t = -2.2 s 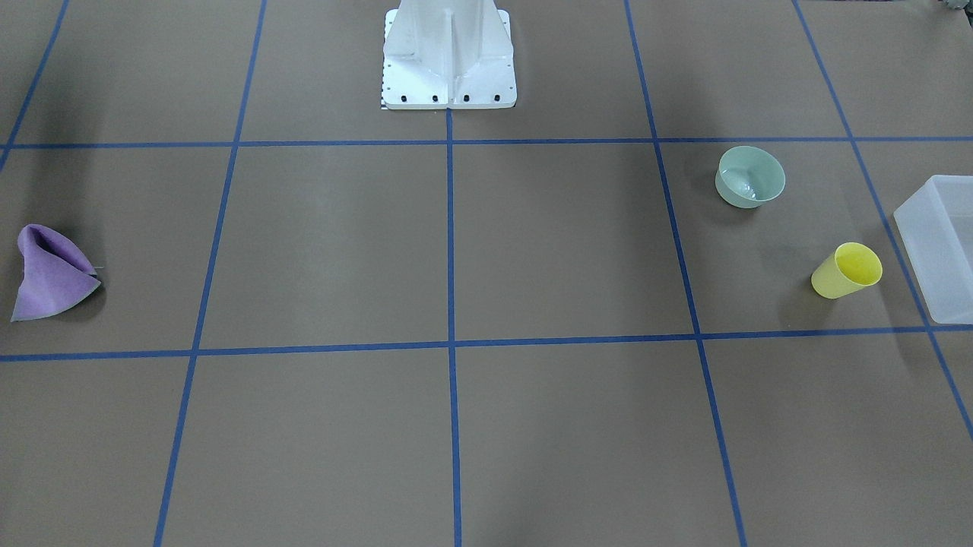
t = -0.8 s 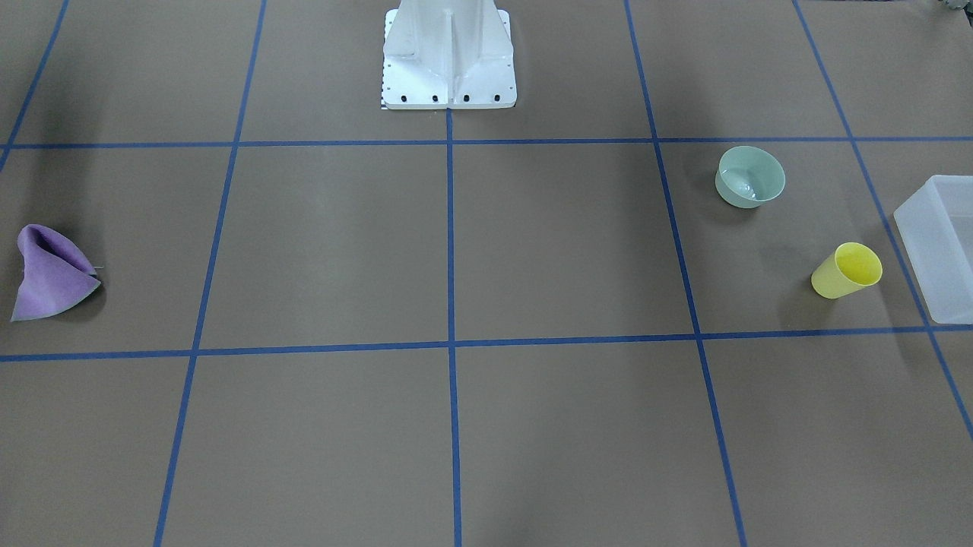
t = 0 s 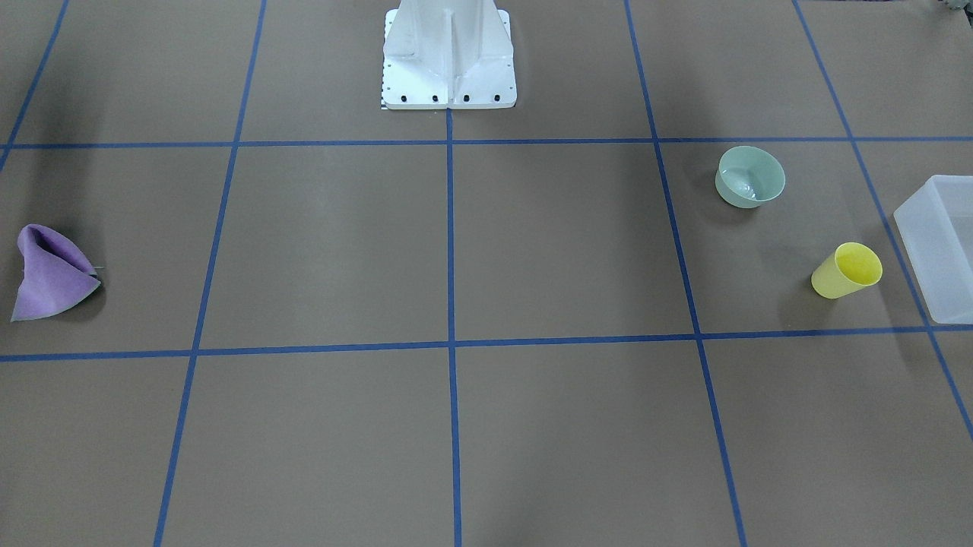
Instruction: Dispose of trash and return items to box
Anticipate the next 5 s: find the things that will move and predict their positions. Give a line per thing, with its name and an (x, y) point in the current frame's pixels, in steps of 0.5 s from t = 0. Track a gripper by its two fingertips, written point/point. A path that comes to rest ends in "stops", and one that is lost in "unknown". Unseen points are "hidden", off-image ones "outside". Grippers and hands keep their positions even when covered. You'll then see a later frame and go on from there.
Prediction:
robot's left gripper: outside outside/(919, 177) (898, 189)/(845, 183) (839, 191)/(790, 184) (821, 193)/(774, 184) (811, 193)/(768, 184) (796, 197)/(778, 192) (774, 181)/(773, 181) (844, 183)/(843, 182) outside outside

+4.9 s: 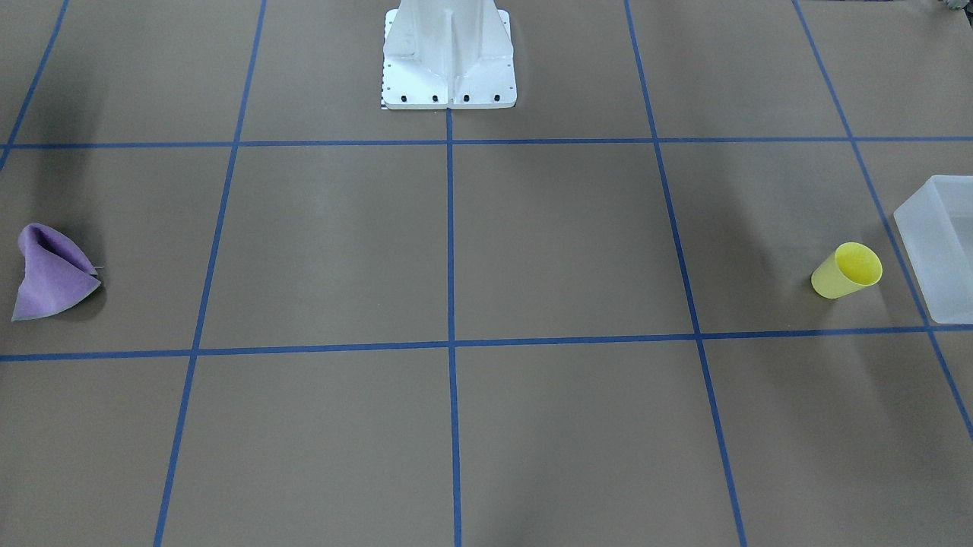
yellow cup: (847, 270) (847, 270) (847, 270) (847, 270) (847, 270) (847, 270) (847, 270) (847, 270) (847, 270) (871, 256) hidden
robot's left gripper: outside outside outside outside (970, 265)/(929, 269) (927, 270)/(885, 273) (906, 275)/(865, 277) (900, 270)/(863, 271) (873, 270)/(868, 270) (893, 257)/(892, 257) outside

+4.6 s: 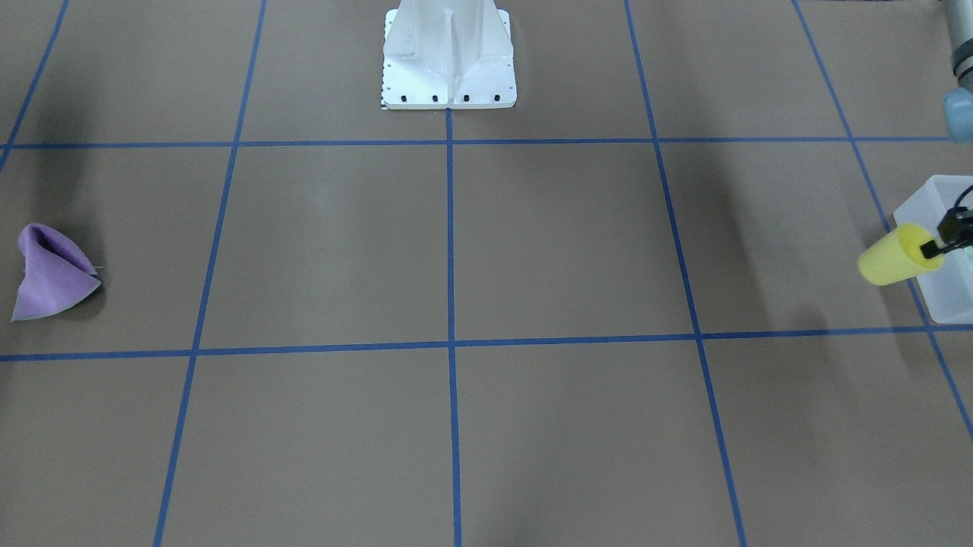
robot's left gripper: (932, 256)/(931, 256) outside outside outside outside outside outside outside outside outside outside
robot's right gripper: outside outside outside outside (2, 228)/outside (29, 234)/outside (71, 241)/(14, 250) (66, 240)/(32, 244) (47, 234)/(46, 234) outside outside

